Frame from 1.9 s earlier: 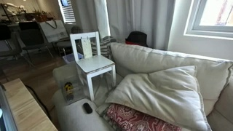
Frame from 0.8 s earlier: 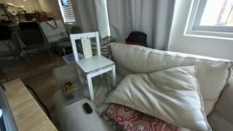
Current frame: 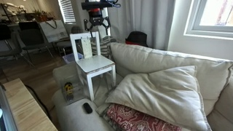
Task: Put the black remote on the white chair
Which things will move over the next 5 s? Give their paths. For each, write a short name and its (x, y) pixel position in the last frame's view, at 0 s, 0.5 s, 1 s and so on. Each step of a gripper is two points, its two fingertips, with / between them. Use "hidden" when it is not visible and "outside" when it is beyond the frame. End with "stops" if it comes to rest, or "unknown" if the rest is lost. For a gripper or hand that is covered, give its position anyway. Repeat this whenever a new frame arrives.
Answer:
gripper: (107, 35)/(93, 37) (107, 43)/(95, 45) (103, 53)/(90, 54) (90, 76)/(78, 78) (88, 82)/(76, 84) (87, 87)/(75, 89) (88, 95)/(77, 99) (93, 97)/(82, 101) (92, 98)/(82, 102) (91, 99)/(80, 102) (91, 101)/(79, 104)

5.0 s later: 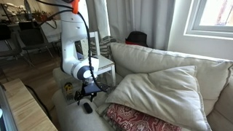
black remote: (88, 108) (88, 108) (88, 108) (89, 108) (90, 105) (90, 98) (85, 81) (80, 67) (82, 65) (87, 59) (87, 59)
gripper: (91, 101)/(79, 104) (89, 106)/(77, 109) (93, 106)/(82, 110) (93, 107)/(85, 110) (93, 106)/(88, 108) (92, 101)/(87, 103) (86, 82)/(80, 84) (85, 69)/(79, 70) (85, 68)/(80, 69) (91, 58)/(87, 58) (89, 61)/(85, 61)

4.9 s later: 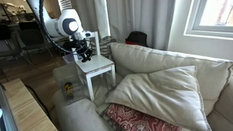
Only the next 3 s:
black remote: (86, 59) (89, 61) (91, 63) stops
gripper: (90, 60)/(85, 60) (91, 63)/(87, 62) (94, 65)/(91, 63) (95, 65)/(92, 63) (98, 55)/(92, 54) (96, 40)/(88, 40) (91, 32)/(82, 32)

